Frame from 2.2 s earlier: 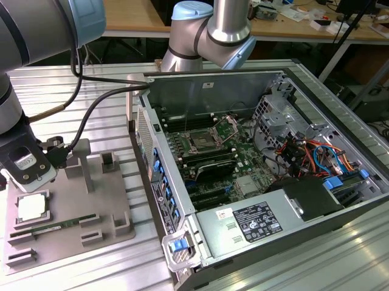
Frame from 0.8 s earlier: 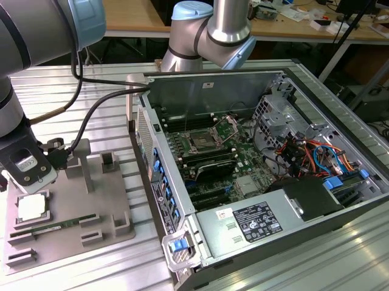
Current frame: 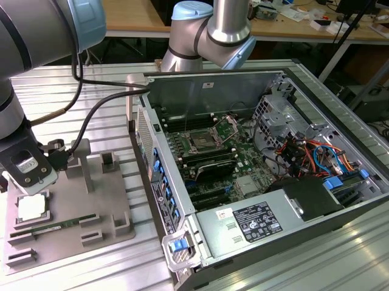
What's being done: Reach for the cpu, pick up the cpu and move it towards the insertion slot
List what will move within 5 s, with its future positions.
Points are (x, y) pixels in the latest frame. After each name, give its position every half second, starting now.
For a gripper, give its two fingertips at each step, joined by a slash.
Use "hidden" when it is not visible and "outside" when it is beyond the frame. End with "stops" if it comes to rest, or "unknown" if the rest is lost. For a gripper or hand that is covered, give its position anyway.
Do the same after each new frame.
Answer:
gripper: (52, 179)/(9, 187) (51, 180)/(8, 188) (50, 180)/(7, 188) (50, 181)/(7, 189) (51, 185)/(7, 193) (52, 190)/(9, 199) (53, 193)/(10, 201) (53, 196)/(11, 205) (51, 199)/(10, 208) (52, 200)/(11, 209) (50, 203)/(14, 211)

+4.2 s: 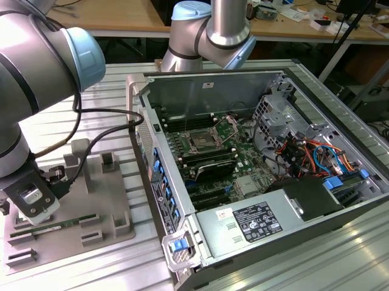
gripper: (52, 199)/(10, 208) (50, 202)/(14, 210) (50, 203)/(15, 211) (48, 204)/(18, 211) (47, 205)/(19, 211) (47, 205)/(20, 211) (46, 203)/(18, 209) stops

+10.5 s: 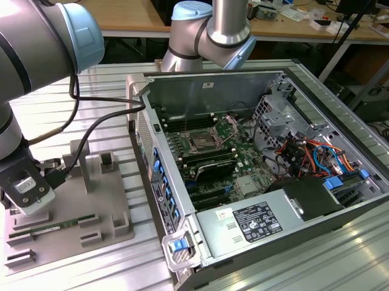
square silver CPU: (26, 201) (25, 200) (24, 199) (24, 198) (23, 198) (22, 197) stops
gripper: (42, 196)/(13, 202) (41, 196)/(12, 202) (41, 195)/(11, 201) (40, 194)/(11, 200) (40, 192)/(10, 198) (39, 192)/(9, 198) stops

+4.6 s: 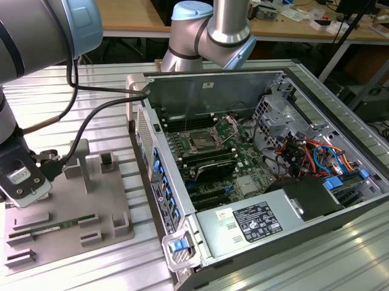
square silver CPU: (21, 195) (21, 194) (20, 194) (20, 193) (19, 192) (19, 192) (18, 191) (18, 191) (17, 190) stops
gripper: (38, 190)/(8, 196) (38, 189)/(7, 195) (37, 189)/(7, 195) (37, 188)/(6, 194) (37, 187)/(6, 193) (36, 187)/(5, 193) (36, 186)/(5, 193) (36, 186)/(4, 192) stops

